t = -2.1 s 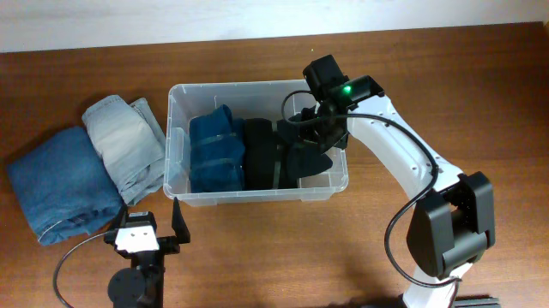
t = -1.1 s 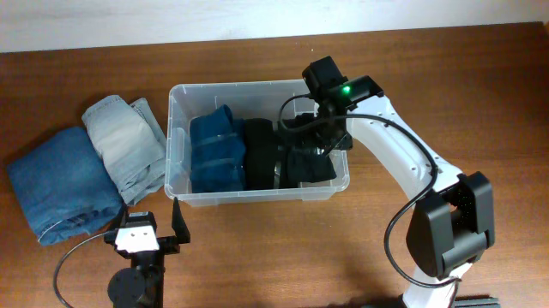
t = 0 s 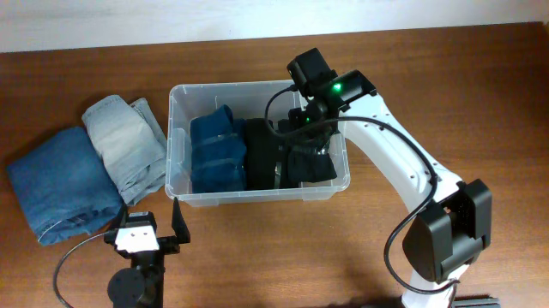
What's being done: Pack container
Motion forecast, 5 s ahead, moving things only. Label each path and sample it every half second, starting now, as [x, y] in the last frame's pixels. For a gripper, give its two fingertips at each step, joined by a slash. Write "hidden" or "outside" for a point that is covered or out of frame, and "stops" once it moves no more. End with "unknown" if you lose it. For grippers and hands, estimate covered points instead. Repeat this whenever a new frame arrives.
robot's right gripper: [307, 132]/[307, 132] [305, 136]/[305, 136] [307, 146]/[307, 145] [313, 145]/[313, 145] [309, 157]/[310, 157] [423, 131]/[451, 135] [487, 146]/[545, 174] [480, 140]/[535, 166] [467, 136]/[517, 160] [455, 139]/[502, 160] [455, 140]/[502, 160]

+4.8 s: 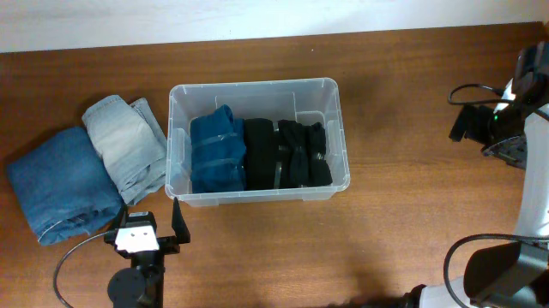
folded dark blue jeans: [64, 185] [64, 185] [64, 185] [64, 185] [64, 185] [64, 185] [64, 185] [64, 185] [64, 185] [44, 193] [36, 198]
robot's left gripper: [127, 204]/[174, 199] [124, 196]/[174, 193] [93, 154]/[153, 153] [90, 118]/[146, 113] [75, 151]/[115, 127] [99, 169]/[122, 153] [101, 177]/[117, 166] [108, 174]/[108, 174] [104, 174]/[104, 174] [71, 193]/[71, 193] [70, 193]/[70, 193]

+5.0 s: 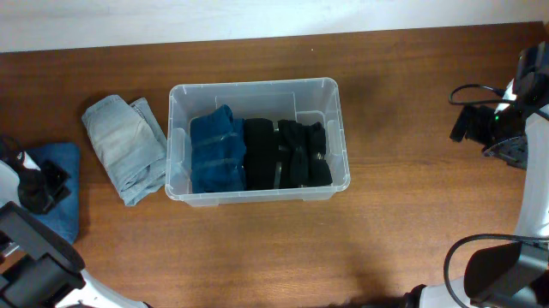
folded light blue jeans: [128, 148] [128, 148] [128, 148] [129, 148] [131, 148] [132, 149] [120, 140] [133, 92] [205, 68] [298, 68] [316, 97]
robot's left gripper: [71, 191]/[71, 191] [97, 164]/[111, 150] [97, 165]/[126, 141] [104, 177]/[131, 153] [123, 160]/[125, 158] [121, 161]/[124, 159] [103, 141]/[106, 139] [112, 95]/[116, 93] [202, 58]/[206, 57] [289, 73]/[293, 72] [313, 99]/[317, 97]

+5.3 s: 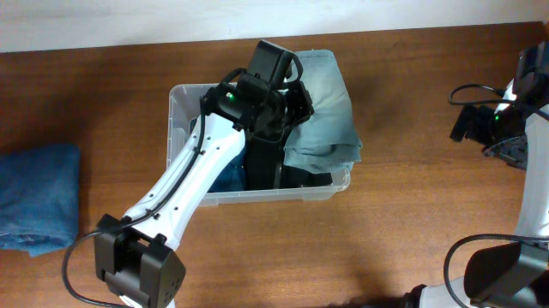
folded light blue jeans: [322, 115] [318, 127] [307, 134] [299, 138] stops
robot's left gripper: [308, 112]/[312, 110] [295, 133]/[298, 131] [287, 137]/[291, 136] [273, 131]/[312, 128] [317, 118]/[317, 118] [305, 141]/[307, 141] [317, 173]/[319, 174] [82, 117]/[85, 116] outside outside outside

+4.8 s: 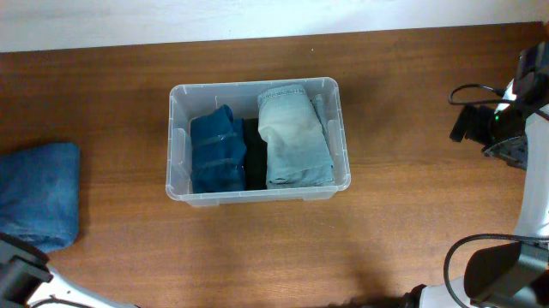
folded dark blue jeans: [36, 198] [36, 198] [47, 191] [84, 177] [114, 178] [126, 180] [129, 181] [129, 181] [129, 181] [124, 181] [118, 181]
robot's left gripper: outside outside/[12, 196] [1, 215]/[31, 188] [49, 186]/[79, 166] [92, 189]/[104, 177] [98, 197]/[113, 184] [62, 185]/[96, 168] [69, 174]/[102, 161] [94, 180]/[115, 171] [102, 177]/[102, 177] [89, 167]/[90, 166]

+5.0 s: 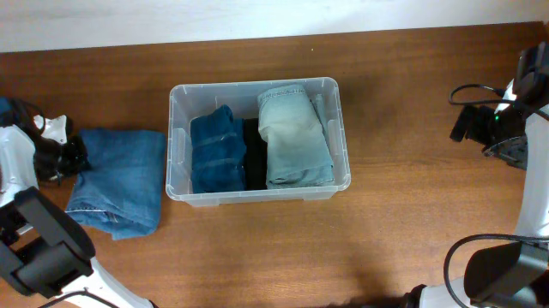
folded dark blue jeans: [118, 181] [100, 166] [93, 147] [99, 73] [202, 68] [216, 87] [231, 106] [246, 125] [239, 139] [233, 139] [228, 139]
robot's left gripper: [89, 167]/[90, 166] [69, 144]/[71, 143] [71, 125]/[73, 124] [73, 57]/[75, 56] [186, 36]/[189, 35] [223, 53]/[225, 52] [236, 86]/[238, 84] [228, 103]/[229, 101] [205, 124]/[207, 123] [196, 128]/[198, 127] [157, 138]/[200, 127]

